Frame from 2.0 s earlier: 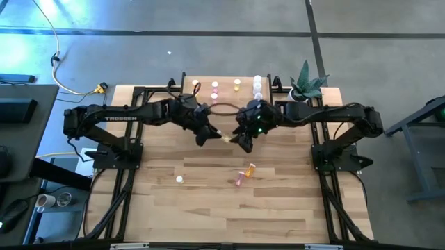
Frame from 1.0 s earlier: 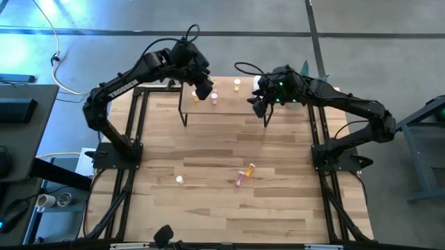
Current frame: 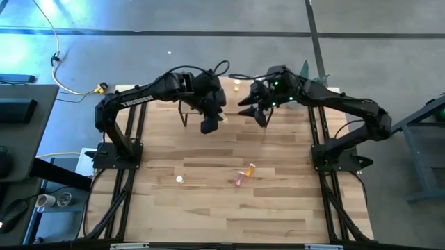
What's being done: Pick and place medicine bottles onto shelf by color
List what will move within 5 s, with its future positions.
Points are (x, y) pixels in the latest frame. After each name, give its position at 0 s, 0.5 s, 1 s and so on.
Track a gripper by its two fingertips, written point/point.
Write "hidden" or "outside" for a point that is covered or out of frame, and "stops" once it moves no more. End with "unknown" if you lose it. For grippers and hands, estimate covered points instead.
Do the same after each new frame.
pale yellow medicine bottle: (222, 117) (225, 123) (229, 122) (232, 120) (232, 116) (238, 101) (240, 88) (240, 80) stops
robot's left gripper: (222, 115)/(222, 120) (223, 120)/(222, 125) (229, 119)/(228, 124) (230, 118)/(230, 123) (229, 115)/(229, 123) (223, 95)/(224, 107) (230, 76)/(232, 88) (238, 75)/(239, 87) (243, 77)/(244, 88) stops
robot's right gripper: (238, 112)/(239, 104) (230, 125)/(229, 117) (231, 128)/(230, 120) (231, 126)/(230, 122) (231, 124)/(230, 120) (238, 109)/(238, 105) (236, 89)/(236, 85) stops

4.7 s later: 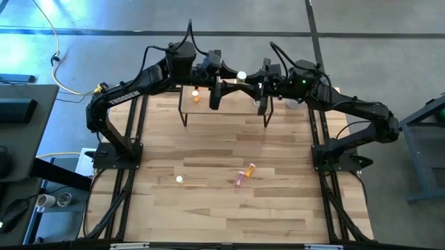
robot's right gripper: (235, 86)/(236, 81) (235, 88)/(235, 84) (234, 89)/(235, 84) (234, 90)/(235, 86) (234, 88)/(235, 84) (234, 95)/(236, 86) (235, 91)/(237, 84) (235, 92)/(236, 88) (235, 91)/(236, 87) (235, 88)/(236, 84) (235, 86)/(236, 83)

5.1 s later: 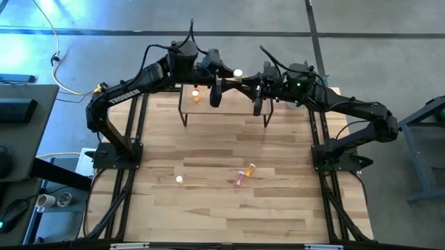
pale yellow medicine bottle: (238, 76) (238, 76) (237, 75) (236, 76) (237, 85) (241, 93) (244, 95) (246, 95) (246, 94) (247, 93) (248, 90)
robot's left gripper: (241, 75)/(242, 82) (241, 77)/(242, 81) (241, 77)/(242, 82) (237, 75)/(238, 79) (238, 86)/(238, 91) (244, 96)/(244, 101) (247, 98)/(247, 103) (249, 97)/(249, 101) (249, 96)/(249, 101) (248, 95)/(249, 99) (247, 91)/(248, 100)
robot's right gripper: (235, 86)/(236, 82) (235, 86)/(236, 82) (235, 88)/(236, 82) (244, 88)/(247, 80) (251, 76)/(253, 66) (244, 85)/(245, 76) (244, 93)/(245, 85) (244, 97)/(246, 90) stops

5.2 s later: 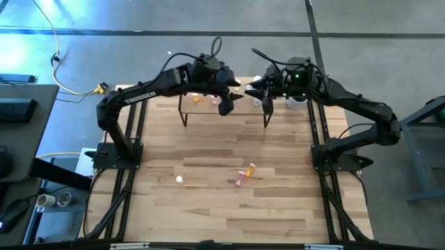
pale yellow medicine bottle: (249, 90) (244, 90) (240, 91) (237, 93) (237, 95) (236, 97) stops
robot's left gripper: (241, 87)/(243, 97) (222, 75)/(224, 86) (206, 77)/(208, 88) (203, 88)/(205, 98) (204, 94)/(206, 103) stops
robot's right gripper: (245, 92)/(246, 88) (247, 83)/(249, 79) (235, 89)/(237, 86) (234, 100)/(237, 97) (235, 97)/(237, 94) (234, 97)/(236, 94) (232, 93)/(235, 89) (232, 99)/(235, 96) stops

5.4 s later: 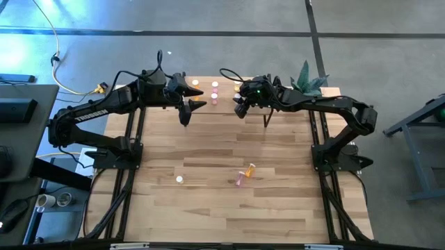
robot's left gripper: (204, 93)/(206, 102) (204, 93)/(206, 102) (200, 99)/(202, 108) (192, 120)/(193, 130) (186, 139)/(187, 148) (180, 158)/(179, 167) (173, 171)/(172, 181) stops
robot's right gripper: (233, 99)/(237, 94) (234, 94)/(238, 89) (241, 98)/(245, 93) (241, 125)/(245, 121) (246, 146)/(251, 144) (246, 165)/(252, 163) (246, 165)/(251, 164) (245, 170)/(252, 170) (247, 171)/(253, 172) stops

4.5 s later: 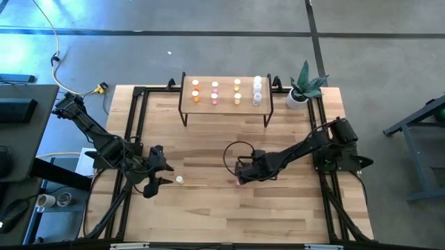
orange medicine bottle: hidden hidden hidden hidden (221, 162) (202, 150) (199, 137) (200, 130) (201, 125) stops
robot's left gripper: (174, 172)/(173, 182) (174, 172)/(173, 182) (174, 172)/(172, 183) (173, 172)/(171, 183) (176, 160)/(175, 169) (182, 150)/(181, 159) (187, 136)/(187, 143) (188, 121)/(189, 130) (197, 121)/(197, 130) (200, 120)/(200, 128) (199, 122)/(200, 127)
robot's right gripper: (247, 171)/(253, 172) (248, 173)/(254, 174) (250, 175)/(254, 175) (246, 173)/(249, 173) (225, 168)/(227, 166) (205, 156)/(206, 153) (202, 143)/(203, 140) (203, 135)/(203, 132) (204, 129)/(204, 126) stops

